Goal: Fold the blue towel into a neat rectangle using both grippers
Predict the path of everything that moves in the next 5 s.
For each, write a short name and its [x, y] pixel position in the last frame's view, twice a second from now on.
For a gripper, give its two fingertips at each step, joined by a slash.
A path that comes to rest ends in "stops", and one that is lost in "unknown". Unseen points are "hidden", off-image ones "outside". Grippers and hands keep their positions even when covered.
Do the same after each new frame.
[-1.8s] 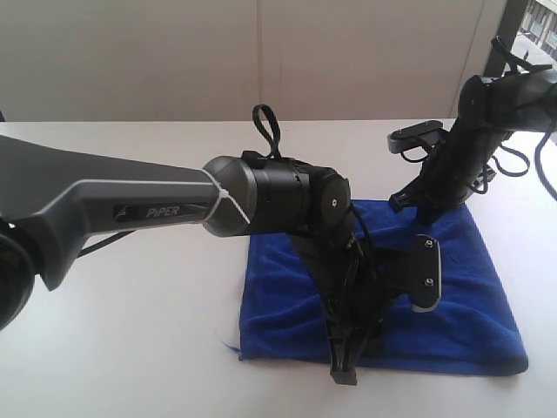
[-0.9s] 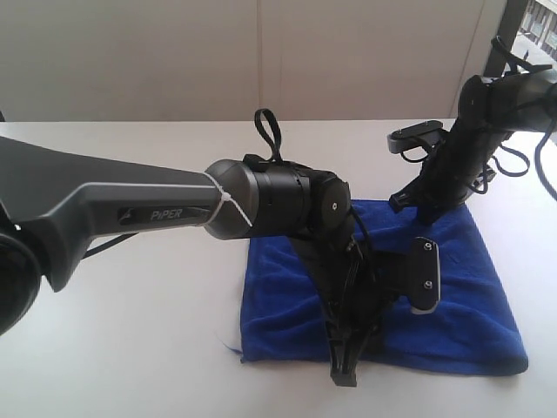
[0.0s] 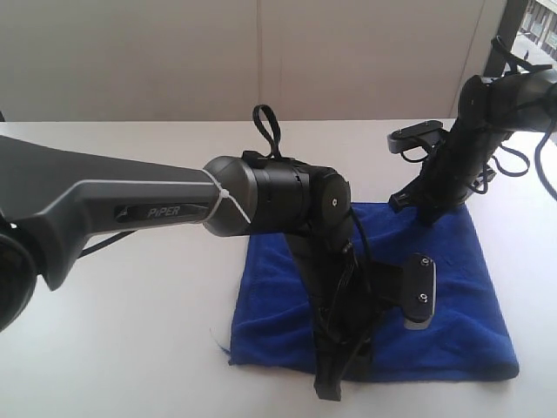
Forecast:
robot's left gripper: [366, 369]/[365, 389] [390, 319]/[390, 339] [308, 213]/[313, 228] [268, 193]/[283, 209] [259, 182]/[271, 193] [259, 201]/[271, 213] [271, 193]/[284, 208] [272, 196]/[284, 212] [276, 208]/[282, 215] [271, 201]/[283, 215] [273, 201]/[282, 212]
robot's right gripper: [420, 226]/[420, 226] [418, 223]/[418, 223] [430, 158]/[430, 158] [394, 293]/[395, 293] [396, 330]/[396, 330] [387, 338]/[387, 338] [385, 343]/[385, 343] stops

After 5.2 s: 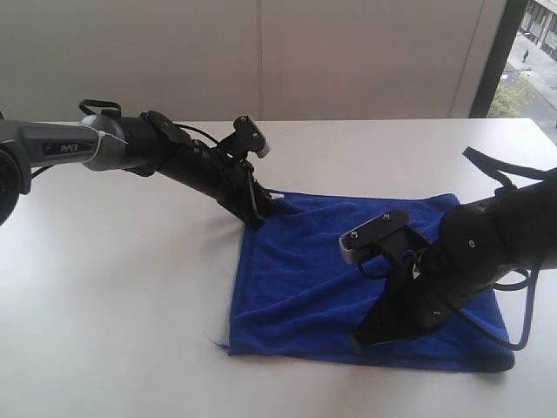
blue towel: [366, 286] [366, 286] [366, 286] [366, 286] [364, 279] [366, 288] [369, 298] stops
robot's left gripper: [273, 201]/[283, 212] [276, 193]/[286, 206] [280, 203]/[289, 213] [284, 203]/[286, 206] [280, 189]/[282, 191] [271, 183]/[279, 191] [268, 159]/[284, 176] [257, 191]/[266, 204] [257, 228]/[258, 229] [302, 298]/[303, 300] [283, 309]/[284, 311]
robot's right gripper: [386, 345]/[386, 345] [386, 345]/[386, 345] [386, 345]/[386, 345] [386, 345]/[386, 345] [386, 345]/[386, 345] [386, 345]/[386, 345] [386, 344]/[387, 344] [419, 284]/[419, 284] [457, 187]/[457, 187] [432, 223]/[432, 223] [450, 291]/[450, 291]

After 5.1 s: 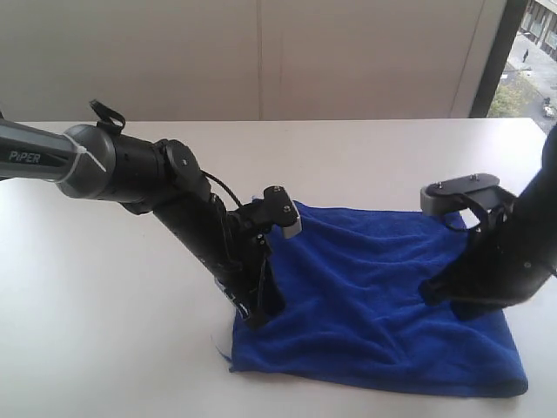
blue towel: [370, 301] [366, 302] [352, 309] [327, 317] [324, 320] [321, 324] [321, 324] [317, 326] [304, 333] [299, 336] [294, 338]
robot's left gripper: [282, 309]/[283, 312] [266, 316]/[268, 319] [244, 320]/[245, 323] [192, 325]/[193, 327] [181, 299]/[182, 302] [233, 332]/[234, 335] [206, 360]/[207, 363] [204, 367]/[205, 369] [178, 370]/[179, 373] [181, 278]/[183, 281] [147, 300]/[150, 303]
robot's right gripper: [457, 315]/[457, 315] [461, 368]/[461, 368] [447, 389]/[447, 389] [429, 403]/[429, 403] [426, 394]/[426, 394] [436, 304]/[437, 304] [440, 350]/[440, 350] [441, 338]/[441, 338] [439, 335]/[440, 335] [439, 353]/[439, 352] outside

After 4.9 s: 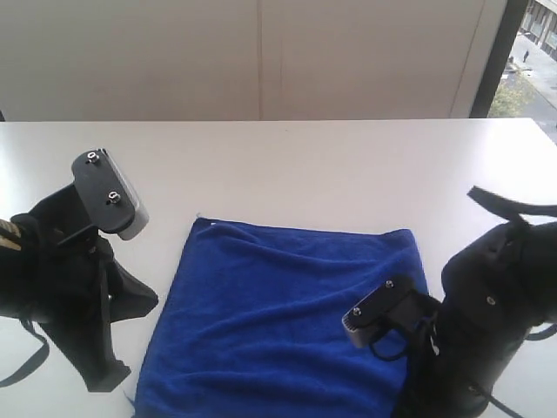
blue towel: [298, 336] [278, 345] [283, 345] [298, 337] [330, 319] [362, 300] [374, 293] [374, 293] [366, 298] [335, 311] [335, 311]
robot's left gripper: [148, 300]/[150, 303] [148, 298]/[150, 301] [136, 343]/[139, 345] [134, 346]/[136, 348] [135, 341]/[137, 344] [135, 340]/[138, 343] [135, 340]/[138, 343] [135, 340]/[138, 343] [135, 340]/[138, 343] [135, 340]/[138, 343] [150, 286]/[153, 288]
robot's right gripper: [423, 416]/[424, 416] outside [270, 235]/[270, 235] [258, 250]/[258, 250] [317, 220]/[317, 220] [404, 225]/[404, 225] [353, 205]/[353, 205] [306, 313]/[306, 313] [281, 329]/[282, 329] [209, 321]/[209, 321] [289, 239]/[289, 239]

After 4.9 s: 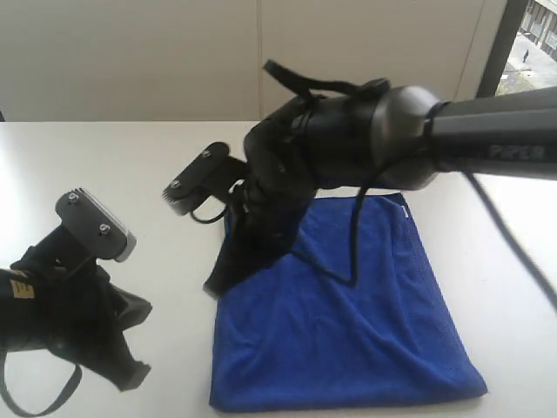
blue towel: [335, 311] [335, 311] [335, 311] [334, 311] [333, 311] [323, 310] [305, 304] stops
robot's left gripper: [144, 310]/[146, 313] [208, 264]/[211, 265] [305, 149]/[308, 148] [270, 254]/[272, 255] [251, 263]/[254, 264] [241, 264]/[244, 266] [219, 254]/[221, 255] [226, 242]/[228, 244] [204, 262]/[206, 263] [206, 274]/[208, 275] [207, 274]/[209, 275]
robot's right gripper: [248, 255]/[249, 255] [397, 276]/[397, 276] [395, 256]/[395, 256] [411, 268]/[411, 268] [379, 297]/[379, 297] [363, 293]/[363, 293] [350, 254]/[350, 253] [370, 257]/[392, 253] [375, 294]/[395, 289] [378, 293]/[392, 290] [386, 294]/[393, 292]

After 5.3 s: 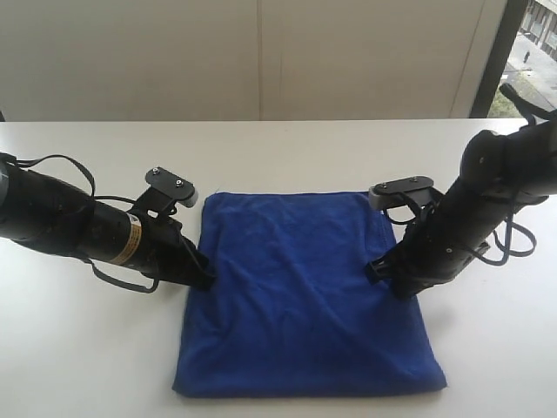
blue towel: [305, 301] [311, 301] [317, 299] [318, 298] [314, 298] [310, 299] stops
robot's left gripper: [207, 274]/[209, 275] [207, 274]/[209, 275] [207, 274]/[209, 275] [207, 274]/[210, 275] [210, 247]/[212, 248] [211, 239]/[213, 240] [206, 242]/[208, 243] [226, 234]/[229, 235] [226, 245]/[228, 245] [221, 243]/[223, 244] [229, 220]/[232, 221]
robot's right gripper: [395, 296]/[403, 294] [412, 296]/[420, 293] [416, 297]/[431, 293] [427, 276]/[442, 271] [391, 236]/[391, 236] [378, 242]/[378, 242] [378, 244]/[378, 244] [378, 244]/[378, 244] [386, 244]/[386, 244] [394, 241]/[394, 241] [365, 230]/[365, 230]

